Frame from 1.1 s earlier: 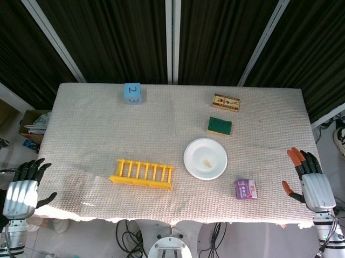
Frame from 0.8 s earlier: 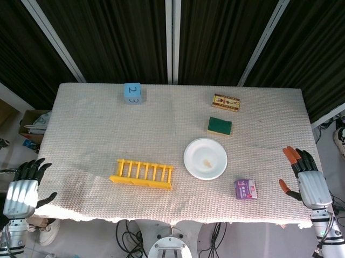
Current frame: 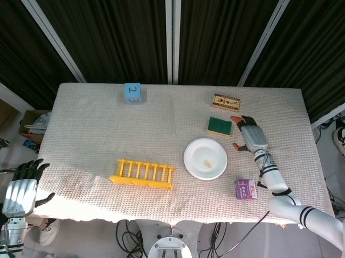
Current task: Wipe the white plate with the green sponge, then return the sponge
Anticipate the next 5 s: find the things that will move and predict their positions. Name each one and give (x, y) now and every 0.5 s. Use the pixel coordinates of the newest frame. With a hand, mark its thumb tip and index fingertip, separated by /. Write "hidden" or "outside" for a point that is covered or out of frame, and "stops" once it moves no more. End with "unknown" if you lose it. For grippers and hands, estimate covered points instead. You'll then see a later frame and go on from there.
green sponge: (220, 126) (220, 126) (220, 126) (220, 126) (219, 126) (221, 128) (223, 146) (217, 155) (216, 157) (212, 161) (207, 162)
right hand: (233, 144)/(231, 117) (223, 137)/(222, 113) (223, 137)/(220, 116) (222, 135)/(219, 116) (222, 134)/(219, 117) (226, 135)/(220, 121) (228, 151)/(221, 138) (223, 158)/(214, 148) (222, 159)/(212, 150) (217, 163)/(207, 154) (212, 164)/(202, 155)

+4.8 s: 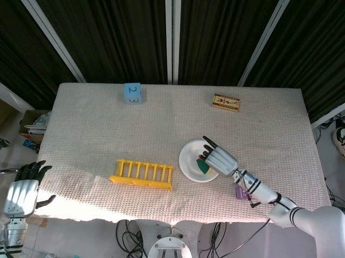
green sponge: (206, 164) (209, 159) (197, 164) (191, 166) (208, 158) (197, 162) (200, 165) (214, 156) (222, 134) (214, 125) (212, 123)
white plate: (201, 161) (198, 162) (194, 162) (194, 162) (195, 162) (195, 162) (196, 162) (201, 160) stops
right hand: (211, 167)/(199, 157) (215, 161)/(206, 152) (202, 166)/(191, 156) (198, 168)/(187, 159) (214, 160)/(204, 151) (204, 163)/(194, 154) (206, 167)/(196, 157) (220, 157)/(211, 148) (227, 139)/(220, 127) (217, 134)/(211, 111) (227, 135)/(223, 108)

